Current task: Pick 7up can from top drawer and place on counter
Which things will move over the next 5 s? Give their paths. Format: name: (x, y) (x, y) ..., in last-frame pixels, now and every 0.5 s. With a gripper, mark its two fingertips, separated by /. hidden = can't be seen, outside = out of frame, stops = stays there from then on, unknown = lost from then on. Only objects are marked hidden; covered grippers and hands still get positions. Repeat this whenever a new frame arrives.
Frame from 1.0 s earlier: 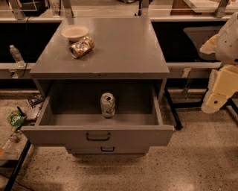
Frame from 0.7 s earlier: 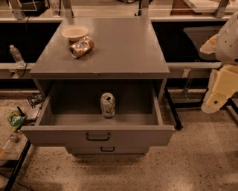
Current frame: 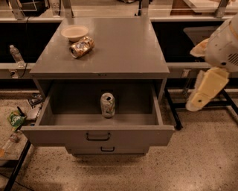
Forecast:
silver 7up can: (108, 105) (108, 105) (108, 105) (108, 105) (108, 105) (108, 105) (108, 105) (108, 105) (108, 105) (108, 105) (112, 103)
robot gripper with yellow fingers: (190, 109)/(191, 53) (155, 112)/(163, 70) (124, 112)/(137, 78) (119, 115)/(134, 84) (114, 118)/(131, 90) (109, 120)/(128, 93) (104, 117)/(124, 92) (99, 114)/(119, 92) (96, 114)/(114, 93) (98, 108)/(109, 95) (103, 104)/(112, 93)

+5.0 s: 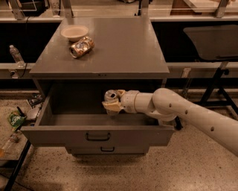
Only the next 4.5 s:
silver 7up can: (112, 103) (120, 96) (126, 89) (132, 67) (135, 53) (135, 45) (132, 43) (130, 43) (129, 44) (129, 44)
robot gripper with yellow fingers: (103, 104)/(112, 93) (111, 96)/(120, 86) (117, 88)/(126, 78) (123, 65)/(132, 55) (125, 50)/(135, 41) (125, 43)/(135, 33) (123, 40)/(133, 32) (121, 41)/(132, 31) (117, 46)/(133, 31) (126, 50)/(147, 31)

